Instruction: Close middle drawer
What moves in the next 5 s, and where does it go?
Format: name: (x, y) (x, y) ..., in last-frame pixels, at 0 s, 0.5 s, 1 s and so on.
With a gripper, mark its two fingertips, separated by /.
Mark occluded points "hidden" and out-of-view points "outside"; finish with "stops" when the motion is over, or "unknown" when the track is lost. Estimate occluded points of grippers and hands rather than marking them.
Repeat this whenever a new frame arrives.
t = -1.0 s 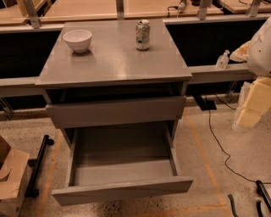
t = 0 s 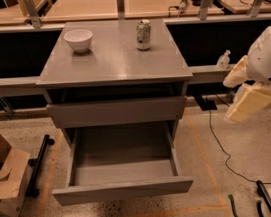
robot gripper: (225, 83)/(227, 120) (216, 115)/(218, 127) (210, 134)/(212, 137) (206, 143)/(208, 146) (199, 161)/(201, 164) (193, 173)/(196, 176) (187, 174)/(189, 177) (178, 179)/(181, 182) (172, 188)/(175, 191) (170, 190)/(173, 193) (167, 195)/(170, 197)

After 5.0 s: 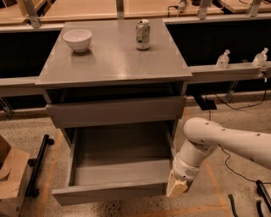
grey wooden drawer: (122, 162) (122, 162) (122, 162) (122, 160) (122, 154) (121, 149) (121, 147) (121, 143) (121, 134) (120, 129) (120, 128)
robot gripper: (167, 195)/(170, 197) (167, 200)/(171, 203) (166, 202)/(170, 205) (165, 202)/(169, 204) (165, 197)/(168, 200) (164, 193)/(167, 195) (164, 189)/(167, 191) (164, 176)/(167, 179) (166, 172)/(169, 174) (168, 163)/(171, 166) (168, 157)/(170, 159)

